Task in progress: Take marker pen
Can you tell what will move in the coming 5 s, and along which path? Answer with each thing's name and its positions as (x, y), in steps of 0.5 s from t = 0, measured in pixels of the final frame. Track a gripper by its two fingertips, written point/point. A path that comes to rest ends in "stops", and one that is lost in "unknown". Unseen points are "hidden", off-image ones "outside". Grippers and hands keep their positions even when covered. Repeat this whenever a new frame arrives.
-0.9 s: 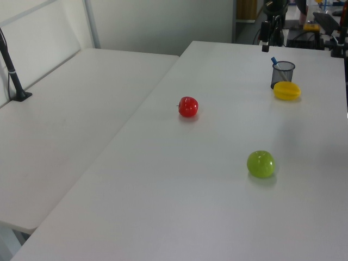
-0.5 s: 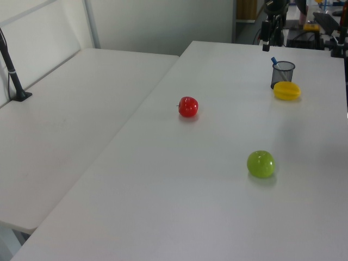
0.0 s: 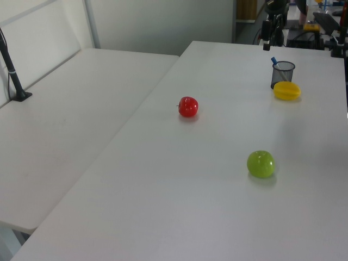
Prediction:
blue and white marker pen: (281, 71) (281, 71) (281, 71) (281, 71) (281, 71) (281, 71) (281, 71) (281, 71) (280, 69) (277, 58) (274, 44)
gripper: (277, 41)/(266, 50) (282, 37)/(273, 46) (288, 36)/(283, 45) (289, 41)/(285, 51) (285, 46)/(280, 56) (280, 51)/(275, 62) (275, 55)/(271, 61) (273, 58)/(270, 61) (272, 58)/(271, 60) (270, 44)/(269, 46) (268, 28)/(267, 29)

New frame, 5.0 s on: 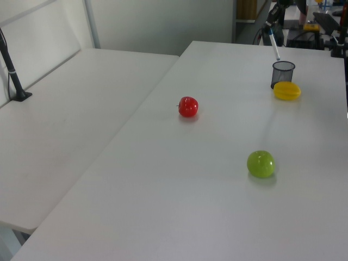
blue and white marker pen: (274, 44) (270, 44) (269, 53) (268, 64) (265, 80) (263, 99) (263, 112) (263, 121) (261, 129) (259, 136) (259, 136)
gripper: (268, 28)/(267, 30) (264, 26)/(262, 27) (260, 36)/(259, 37) (256, 48)/(255, 49) (252, 63)/(250, 65) (248, 85)/(247, 87) (247, 99)/(246, 101) (248, 112)/(247, 114) (243, 117)/(242, 121) (242, 115)/(240, 121) (245, 84)/(238, 96)

